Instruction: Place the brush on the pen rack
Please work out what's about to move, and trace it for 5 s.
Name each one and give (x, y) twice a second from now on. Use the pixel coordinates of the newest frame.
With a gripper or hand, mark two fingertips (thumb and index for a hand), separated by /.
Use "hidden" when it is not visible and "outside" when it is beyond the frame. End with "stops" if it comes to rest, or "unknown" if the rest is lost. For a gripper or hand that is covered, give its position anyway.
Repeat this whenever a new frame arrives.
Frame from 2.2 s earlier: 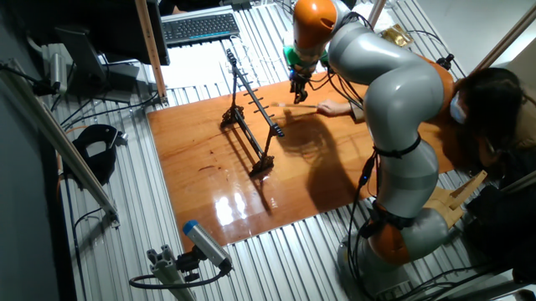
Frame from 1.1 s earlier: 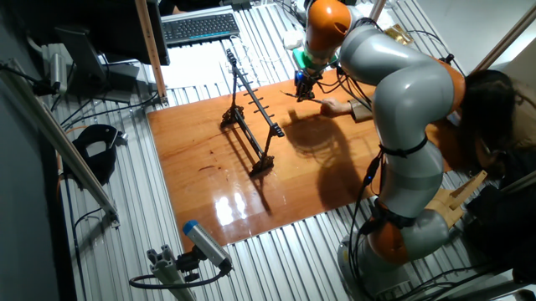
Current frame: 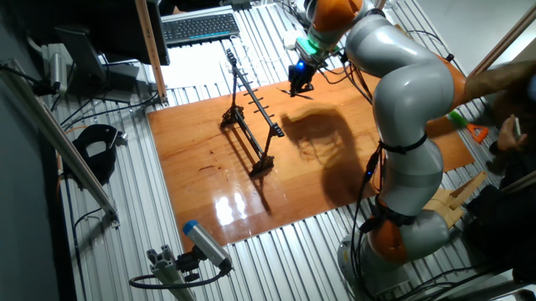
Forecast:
thin dark calligraphy brush: (295, 94) (291, 97) (286, 101) (285, 100) (284, 100) (282, 102) stops
black smartphone: (518, 127) (518, 112) (518, 94) (501, 101) (487, 106) hidden hidden hidden hidden hidden hidden
hand on the right: (513, 117)/(523, 135) (513, 103)/(524, 118) (513, 84)/(525, 95) (494, 99)/(506, 101) (479, 111)/(491, 105) outside outside outside outside outside outside
gripper: (291, 94)/(292, 95) (282, 96)/(283, 98) (282, 101)/(283, 102) (282, 101)/(284, 102) (282, 101)/(284, 102) (276, 102)/(277, 104) stops

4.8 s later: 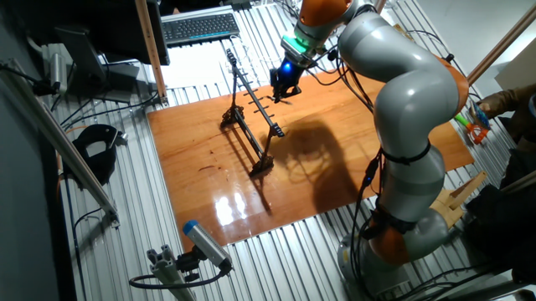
thin dark calligraphy brush: (279, 100) (278, 103) (278, 103) (276, 105) (275, 107) (273, 110) (270, 112) (268, 115) stops
gripper: (274, 100)/(276, 101) (273, 102)/(274, 104) (273, 102)/(274, 104) (271, 104)/(272, 106) (270, 106)/(272, 108) (269, 109)/(271, 110) (268, 110)/(270, 112) (268, 110)/(269, 112) (268, 109)/(269, 111) stops

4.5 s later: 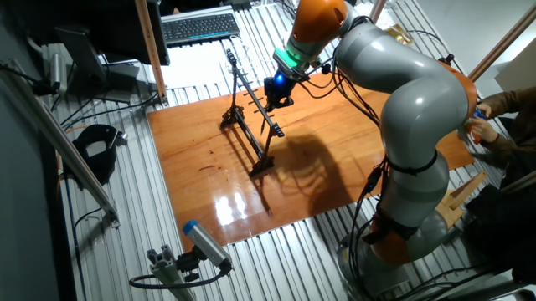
thin dark calligraphy brush: (265, 116) (266, 115) (266, 113) (266, 111) (265, 111) (265, 112) (265, 112) (264, 115) (264, 126) (278, 129) (278, 127)
black smartphone: hidden hidden hidden (496, 113) hidden hidden hidden hidden hidden (471, 141) hidden
hand on the left: (478, 109)/(485, 118) (477, 107)/(482, 117) (477, 106)/(480, 115) outside outside outside outside outside outside outside (309, 118)/(302, 115)
hand on the right: (471, 120)/(466, 125) (473, 117)/(468, 122) (476, 115)/(470, 120) (490, 101)/(503, 119) outside outside outside outside outside (464, 138)/(479, 146) outside
gripper: (268, 108)/(269, 110) (268, 106)/(269, 107) (268, 105)/(269, 106) (268, 104)/(269, 105) (268, 105)/(269, 106) (268, 106)/(269, 107) (267, 107)/(268, 108) (268, 104)/(269, 106) (266, 100)/(272, 108) (265, 95)/(273, 105) (268, 88)/(276, 98)

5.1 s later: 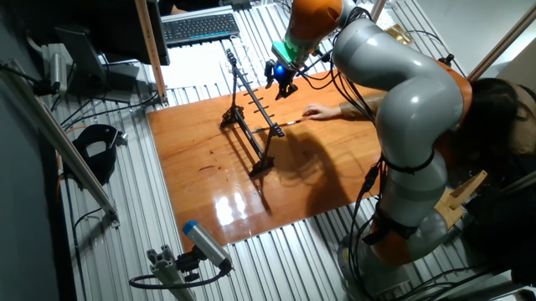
thin dark calligraphy brush: (278, 127) (278, 127) (278, 127) (280, 127) (298, 123) (332, 115) hidden hidden hidden hidden hidden
hand on the left: (309, 118)/(302, 115) (309, 120)/(303, 117) (308, 122)/(304, 119) (310, 122)/(306, 119) (322, 115)/(320, 113) (352, 105)/(349, 102) outside outside outside outside outside
gripper: (268, 88)/(276, 98) (268, 88)/(276, 98) (269, 88)/(278, 97) (272, 84)/(281, 94) (273, 84)/(282, 93) (279, 76)/(288, 85) (280, 75)/(290, 83) (279, 77)/(289, 86) stops

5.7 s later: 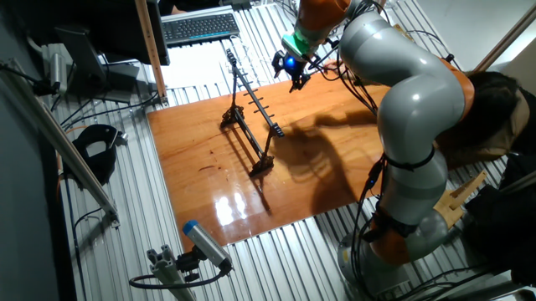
thin dark calligraphy brush: (322, 77) (323, 89) (318, 86) (303, 86) (296, 86) (293, 84) (291, 82) (289, 82) stops
hand on the left: (325, 70)/(322, 67) (321, 83)/(317, 78) (317, 86)/(313, 81) (315, 88)/(310, 84) (315, 87)/(310, 83) (317, 82)/(312, 79) (324, 77)/(320, 73) (333, 71)/(329, 67) outside outside outside
gripper: (276, 77)/(290, 90) (276, 78)/(289, 91) (277, 78)/(290, 91) (276, 79)/(289, 92) (276, 80)/(288, 92) (280, 82)/(288, 90) (283, 85)/(285, 87) (283, 85)/(285, 87) (282, 89)/(283, 90) stops

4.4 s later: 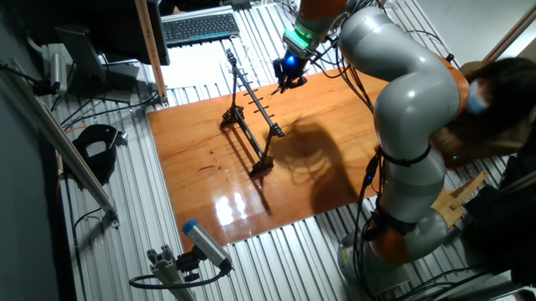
hand on the left: outside outside (469, 120)/(464, 116) (473, 101)/(469, 98) (474, 113)/(468, 111) (465, 122)/(459, 120) (463, 123)/(457, 121) (464, 123)/(458, 121) stops
hand on the right: outside outside (508, 120)/(504, 125) (510, 119)/(505, 123) (496, 130)/(492, 135) (475, 143)/(470, 149) (470, 145)/(465, 150) stops
gripper: (279, 90)/(281, 91) (278, 90)/(280, 91) (277, 92)/(279, 94) (276, 94)/(278, 95) (275, 96)/(277, 97) (276, 95)/(277, 96) (276, 94)/(278, 95) (276, 93)/(278, 95) (275, 94)/(277, 96) (274, 96)/(276, 97) (272, 98)/(274, 100)

